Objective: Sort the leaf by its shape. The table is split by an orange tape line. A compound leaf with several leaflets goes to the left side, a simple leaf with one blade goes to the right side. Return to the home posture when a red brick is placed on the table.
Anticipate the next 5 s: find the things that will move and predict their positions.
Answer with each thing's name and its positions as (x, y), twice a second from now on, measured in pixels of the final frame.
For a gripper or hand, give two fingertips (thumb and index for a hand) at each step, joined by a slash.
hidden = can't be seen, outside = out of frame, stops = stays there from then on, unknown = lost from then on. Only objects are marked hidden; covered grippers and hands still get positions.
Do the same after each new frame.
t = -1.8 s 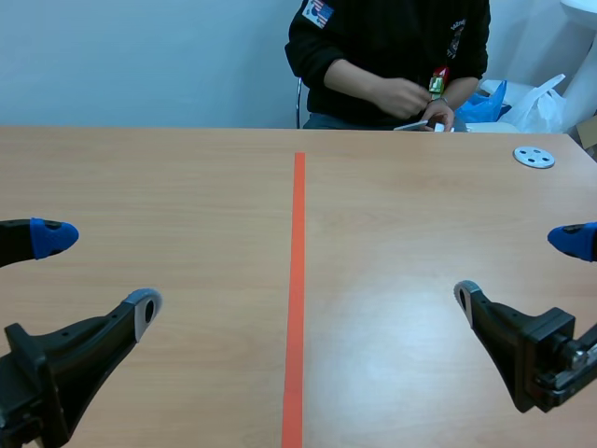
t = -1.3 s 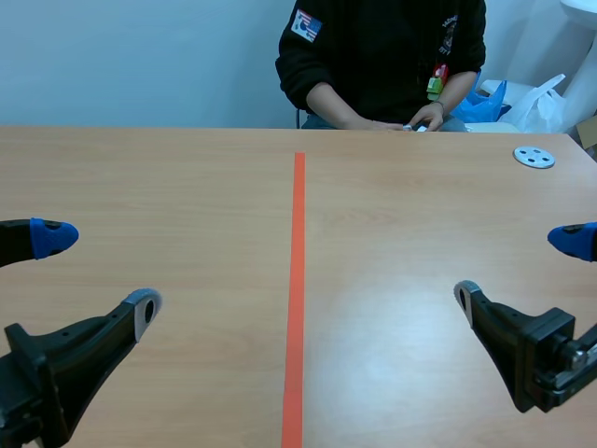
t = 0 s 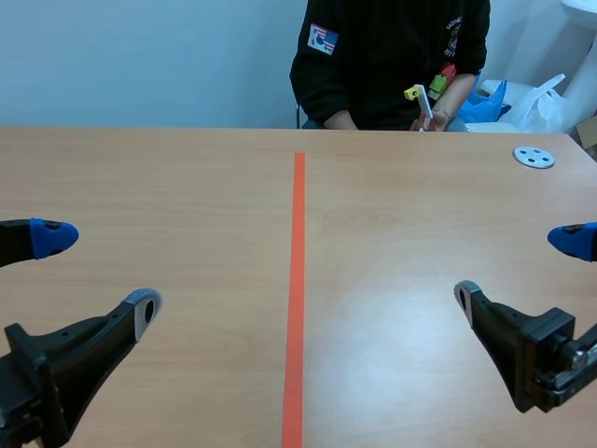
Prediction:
tall white card with narrow leaf: hidden hidden (306, 164) (301, 260) (301, 260) (301, 260) (301, 260) (301, 260) (301, 260) (302, 262) (239, 212)
small white card with round leaf: (423, 101) (409, 104) (400, 110) (408, 122) hidden hidden hidden hidden hidden hidden hidden
hand on the left: outside outside (305, 187)/(280, 200) (334, 248)/(288, 254) (393, 165)/(369, 173) (452, 83)/(451, 93) (474, 92)/(476, 101) (487, 124)/(488, 131) (488, 128)/(486, 133) (466, 130)/(463, 135) outside
hand on the right: (422, 118)/(425, 129) (419, 101)/(417, 112) (417, 92)/(412, 103) (421, 112)/(419, 120) (426, 119)/(428, 125) (431, 126)/(437, 129) (480, 122)/(494, 124) (541, 115)/(563, 117) (522, 121)/(545, 125) (485, 120)/(512, 129) (468, 126)/(497, 131)
robot's left gripper: (76, 241)/(150, 292) (76, 241)/(150, 292) (76, 241)/(150, 292) (76, 241)/(150, 292) (79, 258)/(152, 310) (128, 276)/(191, 325) (216, 282)/(270, 325) (264, 264)/(317, 303) (286, 249)/(333, 279) (307, 263)/(308, 264) (267, 212)/(268, 213)

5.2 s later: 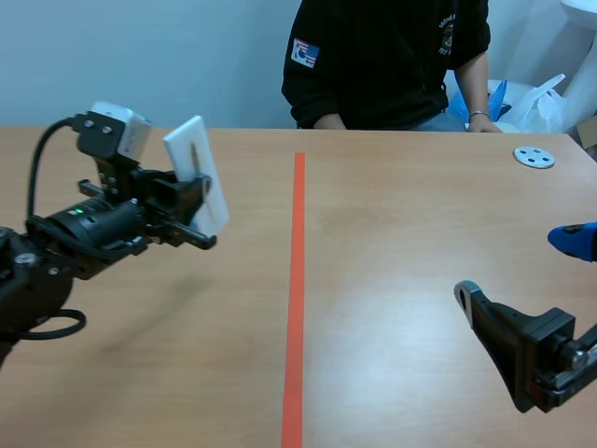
tall white card with narrow leaf: (197, 178) (63, 189) (26, 234) (23, 242) stops
small white card with round leaf: hidden hidden hidden hidden hidden hidden (409, 58) (310, 257) (298, 292) stops
hand on the left: outside outside outside outside outside outside (396, 68)/(409, 76) (318, 250)/(287, 252) (349, 248)/(302, 233) (380, 121)/(369, 131) outside
hand on the right: (469, 131)/(499, 133) (467, 131)/(498, 133) (467, 131)/(498, 133) (467, 131)/(500, 133) (467, 131)/(500, 133) (467, 131)/(500, 133) (467, 131)/(500, 133) (467, 131)/(499, 133) (467, 131)/(499, 133) (467, 131)/(501, 132) (501, 127)/(520, 130)
robot's left gripper: (203, 181)/(204, 181) (69, 191)/(70, 191) (30, 233)/(32, 233) outside/(60, 230) outside/(31, 145) (34, 165)/(112, 192) (76, 263)/(149, 291) (96, 269)/(169, 304) (96, 267)/(169, 301) (146, 283)/(209, 323) (214, 284)/(266, 328)
robot's right gripper: (468, 286)/(555, 239) (468, 286)/(555, 239) (468, 286)/(555, 239) (468, 284)/(555, 238) (467, 272)/(555, 226) stops

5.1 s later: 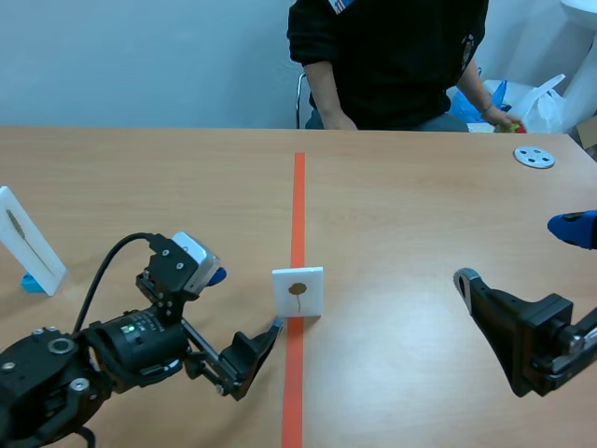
small white card with round leaf: (298, 292) (298, 292) (298, 292) (299, 290) (248, 265) (130, 268) (62, 279) (56, 295) (56, 303) (58, 304) hidden
white card with ginkgo leaf: hidden hidden hidden hidden hidden (499, 122) (507, 110) (477, 111) (440, 122) (412, 130) (377, 148)
hand on the left: outside outside outside outside outside outside (481, 113)/(484, 127) (467, 111)/(469, 126) (432, 121)/(427, 130) (396, 129)/(386, 133) (361, 146)/(346, 151)
hand on the right: (507, 126)/(524, 130) outside outside (484, 130)/(492, 130) (481, 129)/(489, 127) (503, 110)/(511, 113) (515, 91)/(522, 104) (486, 96)/(489, 106) outside outside outside
robot's left gripper: (225, 280)/(277, 321) (271, 271)/(321, 314) (292, 275)/(321, 298) (302, 287)/(303, 288) (276, 237)/(276, 237) (117, 261)/(118, 261) (64, 286)/(64, 286) (55, 295)/(56, 295) (37, 296)/(71, 292) outside/(62, 225) (56, 154)/(149, 186)

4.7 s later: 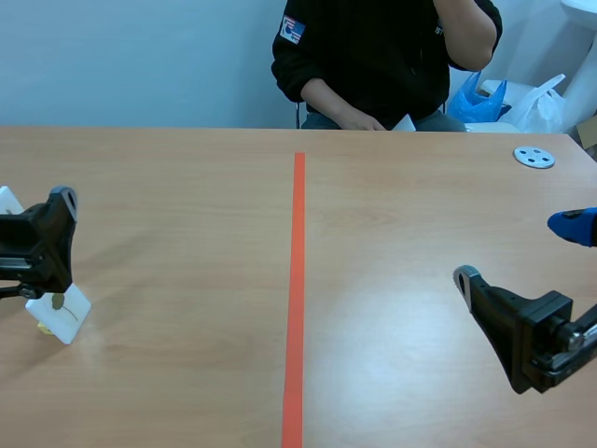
white card with ginkgo leaf: (404, 131) (359, 160) (317, 200) (296, 267) stops
hand on the left: (385, 130)/(375, 133) (345, 156)/(326, 162) (314, 196)/(281, 204) (326, 247)/(263, 257) (345, 149)/(307, 153) (341, 129)/(330, 136) stops
hand on the right: outside outside outside outside outside (469, 128)/(478, 131) (460, 114)/(466, 121) (455, 117)/(466, 122) (456, 117)/(466, 123) (458, 118)/(466, 123) (461, 120)/(468, 124)
robot's left gripper: outside/(63, 194) (109, 171)/(198, 214) (194, 264)/(276, 318) (191, 259)/(273, 312) (191, 259)/(273, 312) (191, 254)/(273, 306) (192, 256)/(273, 309) (218, 262)/(283, 302) (227, 261)/(284, 290) (278, 252)/(335, 284) (285, 259)/(309, 272)

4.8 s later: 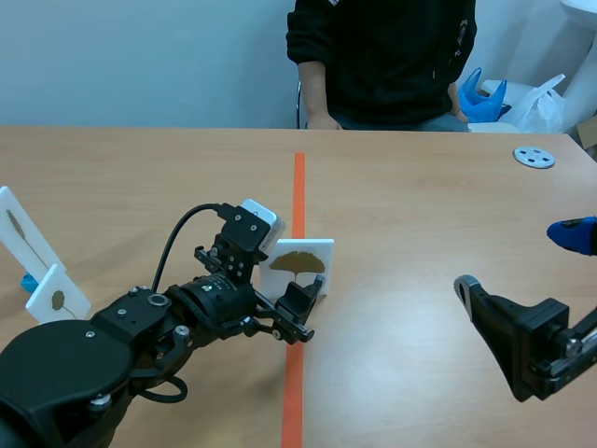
white card with ginkgo leaf: (297, 268) (303, 260) (310, 252) (188, 275) (162, 286) (137, 298) (119, 306) (112, 309) (105, 312) stops
white card with compound leaf: hidden hidden hidden (494, 130) (481, 129) (469, 128) (461, 127) hidden hidden hidden (394, 130)
hand on the left: (341, 129)/(330, 136) (342, 129)/(331, 136) (342, 129)/(331, 136) (351, 130)/(340, 137) (388, 127)/(378, 135) (426, 123)/(416, 133) (439, 123)/(430, 132) (414, 127)/(405, 134) (390, 131)/(381, 136) (385, 131)/(376, 136) (380, 131)/(370, 136)
hand on the right: (459, 119)/(466, 123) (464, 121)/(470, 126) (468, 124)/(474, 129) (489, 122)/(495, 125) (486, 122)/(492, 125) (483, 122)/(490, 126) (487, 122)/(497, 126) (503, 124)/(518, 128) (518, 126)/(540, 129) outside outside
robot's left gripper: (283, 256)/(321, 278) (295, 266)/(298, 268) (312, 257)/(313, 257) (204, 271)/(205, 272) (108, 290)/(109, 290) (127, 302)/(128, 302) (124, 307)/(125, 307) (97, 305)/(117, 303) (78, 247)/(148, 238) (103, 153)/(194, 184) (167, 234)/(251, 289)

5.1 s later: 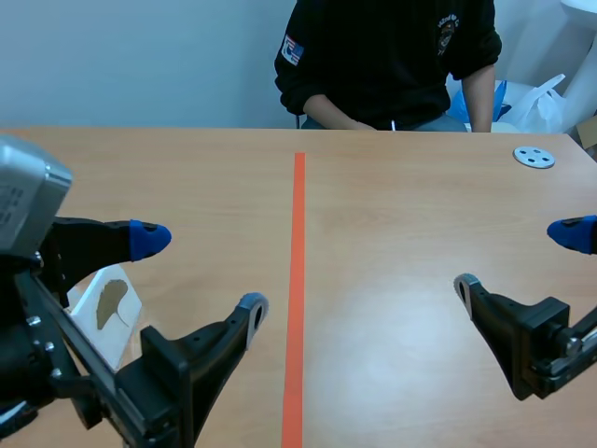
white card with compound leaf: (394, 130) (359, 180) (324, 230) (297, 270) (297, 270) (297, 270) (297, 270) (296, 270) (292, 273) (288, 278) (329, 240)
hand on the left: (379, 131)/(369, 136) (360, 182)/(330, 186) (342, 233)/(290, 236) (330, 245)/(265, 248) (340, 129)/(291, 138) outside outside outside outside outside outside
robot's left gripper: (173, 244)/(258, 298) (170, 285)/(249, 329) stops
robot's right gripper: (467, 279)/(554, 233) (467, 277)/(554, 232) (467, 277)/(554, 232) (467, 277)/(554, 232) (458, 260)/(533, 216) (378, 272)/(435, 232) (292, 265)/(348, 225) (252, 303)/(309, 260) (267, 294)/(299, 269) (293, 285)/(298, 281) (312, 259)/(315, 256)

